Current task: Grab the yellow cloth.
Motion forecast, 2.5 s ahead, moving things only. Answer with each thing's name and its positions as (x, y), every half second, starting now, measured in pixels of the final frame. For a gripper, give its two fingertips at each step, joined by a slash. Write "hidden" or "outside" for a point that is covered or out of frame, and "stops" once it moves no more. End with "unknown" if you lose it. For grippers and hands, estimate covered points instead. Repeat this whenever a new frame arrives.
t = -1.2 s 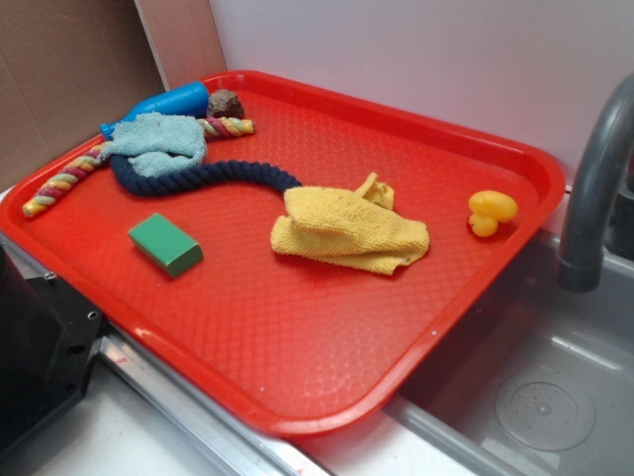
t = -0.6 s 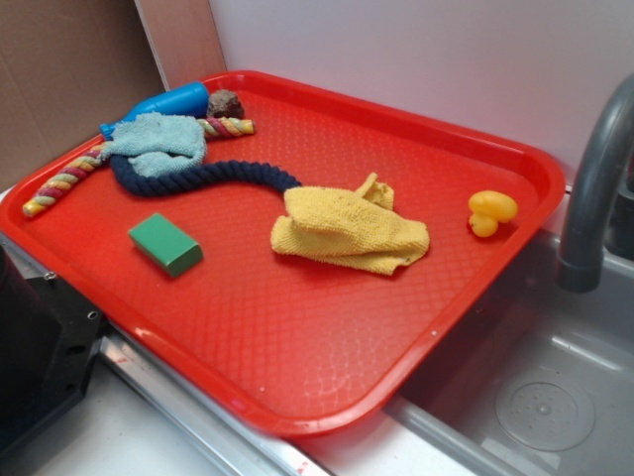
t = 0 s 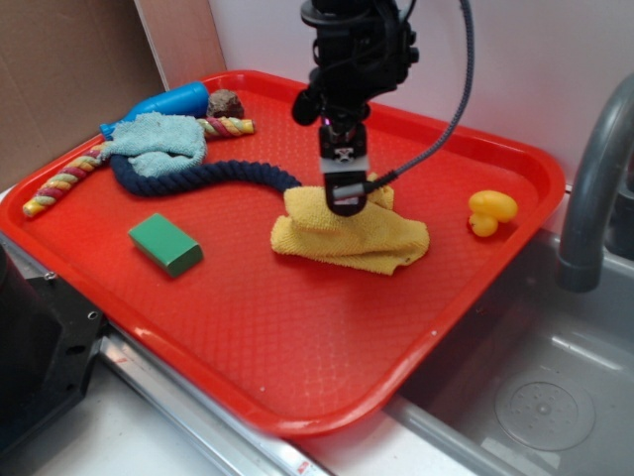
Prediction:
yellow cloth: (349, 228) (352, 235) (351, 235) (350, 235) (329, 215) (255, 150)
robot's right gripper: (349, 146)/(356, 196) (360, 176)/(365, 222) (311, 120)/(313, 173) (347, 225)/(340, 282) (324, 218)/(323, 253) (247, 154)/(254, 172)

